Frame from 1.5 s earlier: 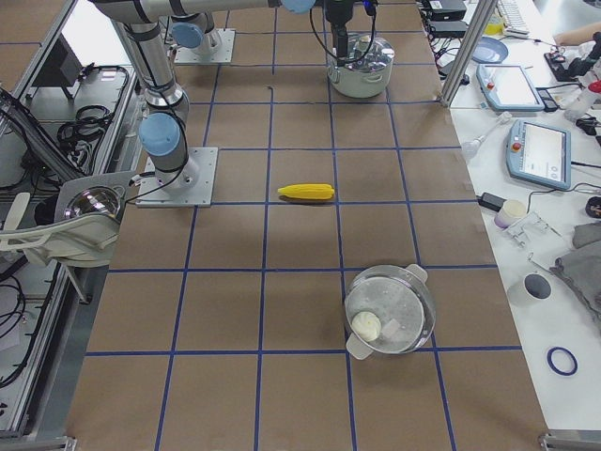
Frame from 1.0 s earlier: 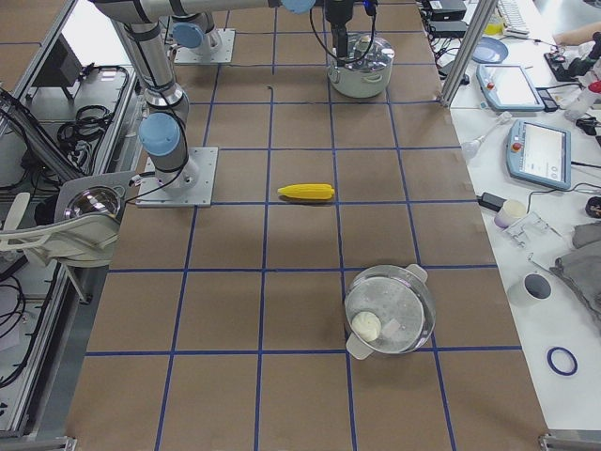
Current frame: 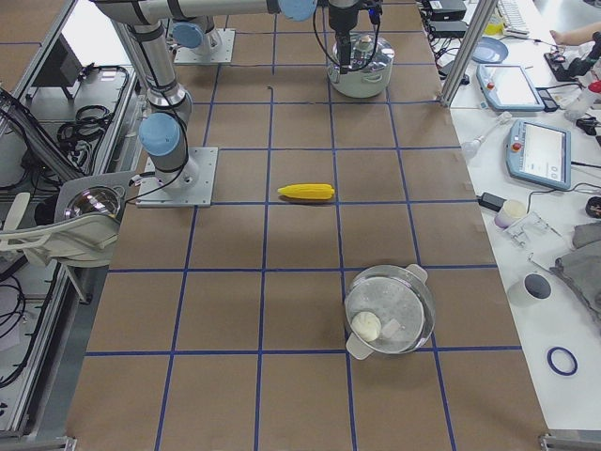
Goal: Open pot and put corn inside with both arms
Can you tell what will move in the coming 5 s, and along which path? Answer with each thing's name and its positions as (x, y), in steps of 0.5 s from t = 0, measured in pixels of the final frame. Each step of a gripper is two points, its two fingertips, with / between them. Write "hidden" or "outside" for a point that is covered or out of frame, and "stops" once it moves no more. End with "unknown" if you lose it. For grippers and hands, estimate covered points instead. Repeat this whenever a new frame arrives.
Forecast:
yellow corn cob: (306, 192) (306, 192) (306, 192) (306, 192) (306, 192) (306, 192) (306, 192) (306, 192) (306, 192) (309, 187) (313, 180)
glass pot lid: (362, 50) (362, 50) (362, 50) (362, 50) (362, 50) (362, 50) (362, 50) (365, 46) (369, 41) (364, 34) (355, 27)
robot's left gripper: outside outside outside outside outside/(351, 7) (364, 21)/(368, 33) (366, 33)/(369, 46) (366, 39)/(368, 48) (368, 36)/(370, 43) (371, 12)/(372, 18) outside/(360, 1)
robot's right gripper: (341, 54)/(344, 72) (343, 58)/(345, 77) (341, 64)/(343, 83) (337, 93)/(336, 114) (333, 128)/(331, 149) (328, 158)/(327, 179) (321, 177)/(318, 198) (317, 181)/(314, 202) (307, 183)/(304, 203) (309, 187)/(306, 204) (310, 191)/(308, 203)

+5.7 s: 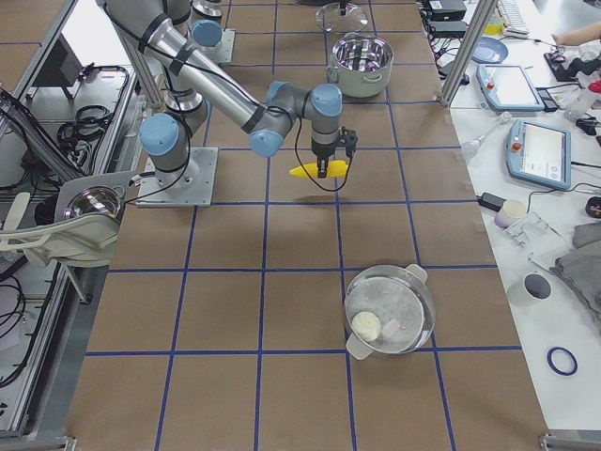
yellow corn cob: (319, 169) (337, 118) (355, 67) (364, 42) (362, 44) (362, 49) (362, 55) (362, 61) stops
glass pot lid: (342, 17) (337, 23) (331, 29) stops
robot's left gripper: (345, 11)/(344, 17) (335, 23)/(334, 29) (340, 11)/(337, 22) outside outside outside stops
robot's right gripper: (323, 169)/(323, 177) (353, 106)/(356, 113) (362, 60)/(363, 67) (367, 40)/(367, 47) (362, 46)/(362, 52) (361, 46)/(361, 58) (362, 40)/(362, 56) (361, 36)/(364, 53) (346, 41)/(353, 59) (327, 48)/(334, 67) (333, 54)/(340, 74)

